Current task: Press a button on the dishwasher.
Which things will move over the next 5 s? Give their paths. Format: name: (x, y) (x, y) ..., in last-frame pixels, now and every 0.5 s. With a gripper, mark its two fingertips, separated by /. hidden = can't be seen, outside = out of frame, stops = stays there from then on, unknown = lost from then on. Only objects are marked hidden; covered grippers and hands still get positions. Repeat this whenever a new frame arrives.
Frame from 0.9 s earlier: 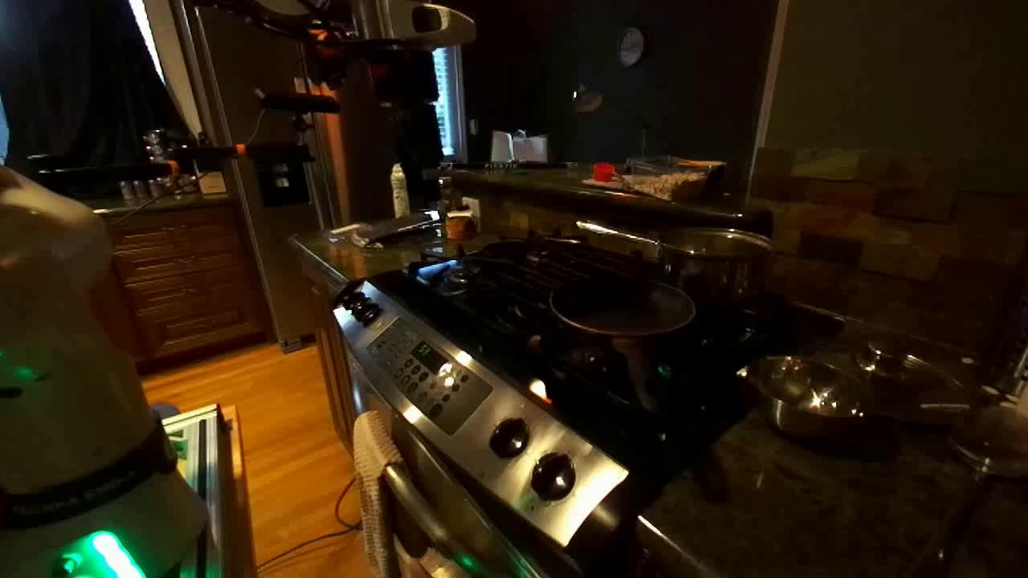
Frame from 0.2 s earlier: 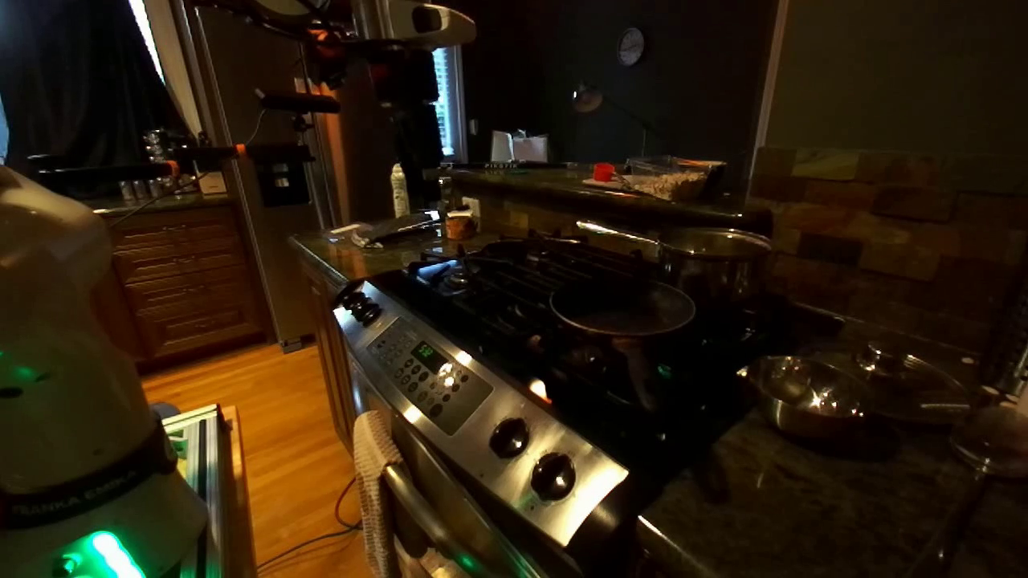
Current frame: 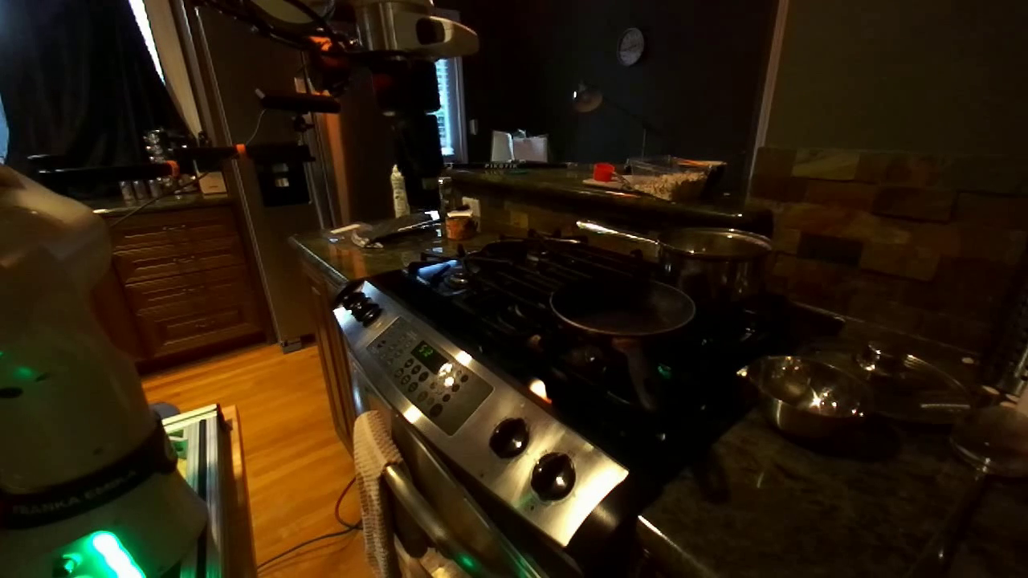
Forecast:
gripper: (434, 209)/(418, 204) (424, 270)/(412, 262) (420, 317)/(417, 314) (424, 348)/(424, 347) (442, 359)/(441, 359) (451, 366)/(451, 366) stops

